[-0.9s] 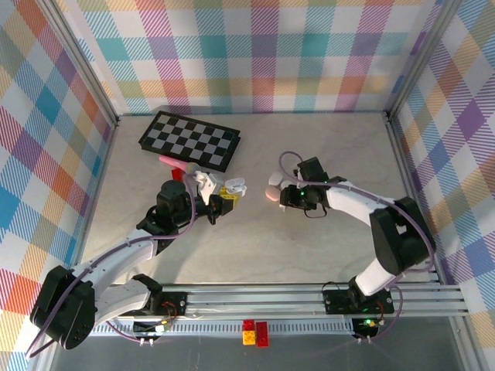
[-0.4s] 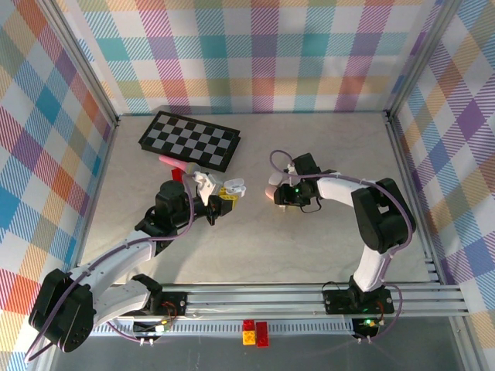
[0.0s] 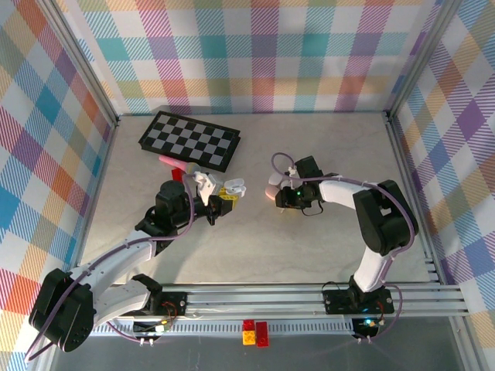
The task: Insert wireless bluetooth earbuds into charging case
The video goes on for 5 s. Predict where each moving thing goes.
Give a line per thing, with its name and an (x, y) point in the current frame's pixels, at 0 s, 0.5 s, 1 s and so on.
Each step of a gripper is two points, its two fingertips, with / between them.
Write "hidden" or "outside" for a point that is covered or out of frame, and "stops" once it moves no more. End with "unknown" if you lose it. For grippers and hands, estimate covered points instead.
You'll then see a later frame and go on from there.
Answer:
white earbud: (282, 210) (281, 209) (282, 210) (273, 199) (264, 188) (249, 187) (247, 190) (246, 193) (246, 196) hidden hidden
robot's right gripper: (279, 201)/(287, 201) (280, 203)/(285, 203) (283, 203)/(287, 202) (287, 186)/(290, 185) (265, 176)/(268, 173) (251, 181)/(254, 178) (252, 183)/(254, 181) (250, 187)/(253, 183) (247, 194)/(251, 187) (253, 182)/(264, 169) (244, 181)/(251, 176)

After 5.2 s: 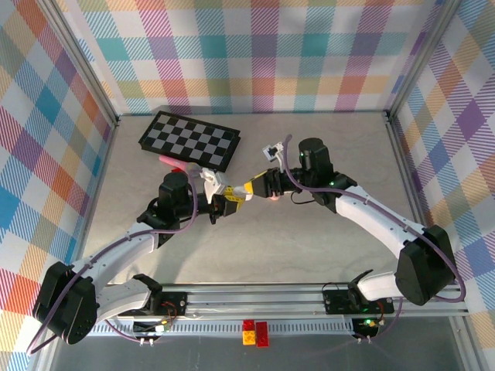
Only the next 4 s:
white charging case: (242, 192) (243, 197) (243, 196) (247, 196) (263, 208) (274, 217) (277, 219) stops
robot's left gripper: (242, 194)/(244, 199) (243, 198)/(245, 202) (245, 196)/(246, 200) (244, 189)/(247, 202) (234, 185)/(246, 211) (237, 195)/(247, 220) (214, 185)/(233, 206) (166, 190)/(193, 194) (155, 180)/(182, 180)
robot's right gripper: (245, 183)/(250, 178) (249, 188)/(255, 176) (248, 195)/(252, 185) (250, 192)/(252, 188) (271, 198)/(275, 197) (277, 217)/(281, 218) (290, 194)/(311, 194) (327, 191)/(355, 190) (333, 180)/(359, 180)

